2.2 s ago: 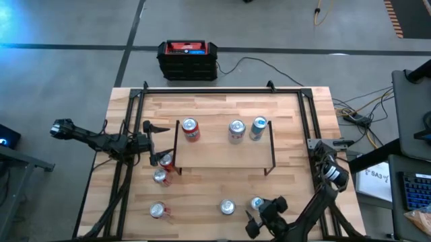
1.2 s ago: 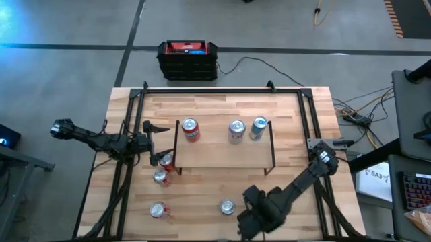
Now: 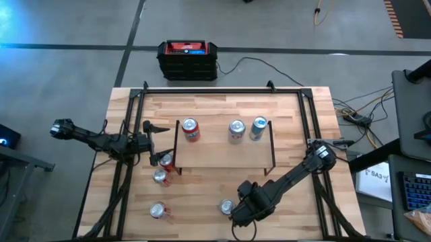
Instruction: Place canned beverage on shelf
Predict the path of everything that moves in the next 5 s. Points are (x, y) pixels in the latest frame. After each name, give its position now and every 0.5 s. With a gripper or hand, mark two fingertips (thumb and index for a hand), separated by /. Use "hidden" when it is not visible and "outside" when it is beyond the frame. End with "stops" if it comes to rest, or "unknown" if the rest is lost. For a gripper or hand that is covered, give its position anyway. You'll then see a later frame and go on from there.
robot's right gripper: (247, 211)/(260, 198) (245, 210)/(257, 200) (247, 210)/(255, 204) (254, 207)/(264, 201) (264, 190)/(274, 183) (261, 171)/(269, 162) (256, 166)/(262, 154) (255, 161)/(259, 148) (252, 159)/(257, 145) (249, 157)/(258, 144) (246, 157)/(258, 148)

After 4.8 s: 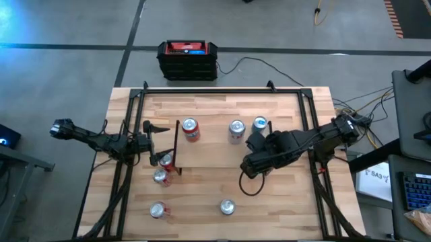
robot's right gripper: (247, 159)/(259, 148) (246, 160)/(260, 151) (249, 161)/(263, 154) (246, 162)/(259, 154) (246, 159)/(259, 152) (247, 157)/(257, 152) (247, 157)/(257, 153) (243, 159)/(257, 152) (240, 153)/(257, 146) (241, 151)/(256, 145) (244, 151)/(254, 147)

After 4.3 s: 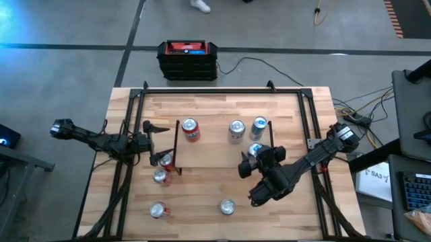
human hand: outside outside outside (329, 14)/(325, 17) (410, 49)/(405, 52) outside outside outside outside outside outside
robot's right gripper: (241, 152)/(257, 146) (244, 151)/(254, 147) (244, 151)/(255, 147) (247, 150)/(257, 147) (249, 151)/(260, 147) (249, 152)/(260, 148) (246, 157)/(261, 152) (250, 165)/(267, 160) (258, 201)/(275, 192) (246, 218)/(262, 209) (231, 225)/(246, 214)

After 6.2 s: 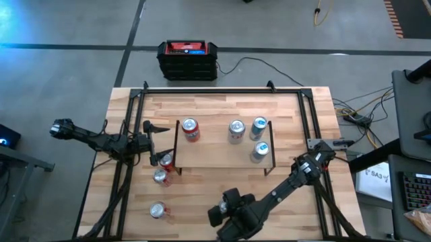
robot's right gripper: (214, 206)/(230, 200) (215, 208)/(232, 201) (217, 206)/(230, 200) (218, 214)/(228, 202) (217, 216)/(227, 203) (214, 216)/(227, 201) (219, 220)/(235, 208) (218, 216)/(234, 205) (215, 209)/(231, 198) stops

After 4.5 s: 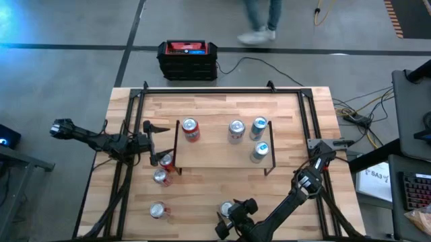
silver soda can: (227, 209) (227, 209) (227, 209) (230, 207) (233, 205) (230, 190) (224, 167) (221, 158) stops
robot's right gripper: (217, 213)/(232, 201) (216, 212)/(231, 201) (216, 209)/(229, 199) (217, 209)/(228, 201) (221, 205)/(232, 196) (220, 189)/(232, 179) (214, 163)/(227, 157) (212, 151)/(226, 147) (211, 151)/(226, 147) (211, 156)/(226, 151) (211, 149)/(226, 145)

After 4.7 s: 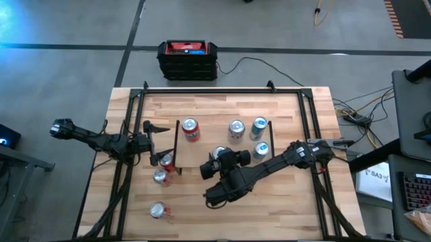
robot's right gripper: (211, 152)/(226, 147) (210, 148)/(226, 144) (209, 154)/(228, 149) (211, 157)/(229, 152) (213, 158)/(231, 154) (217, 185)/(234, 176) (225, 192)/(242, 187) (218, 197)/(235, 187) (216, 202)/(229, 190) (212, 206)/(226, 193) (204, 209)/(219, 195)

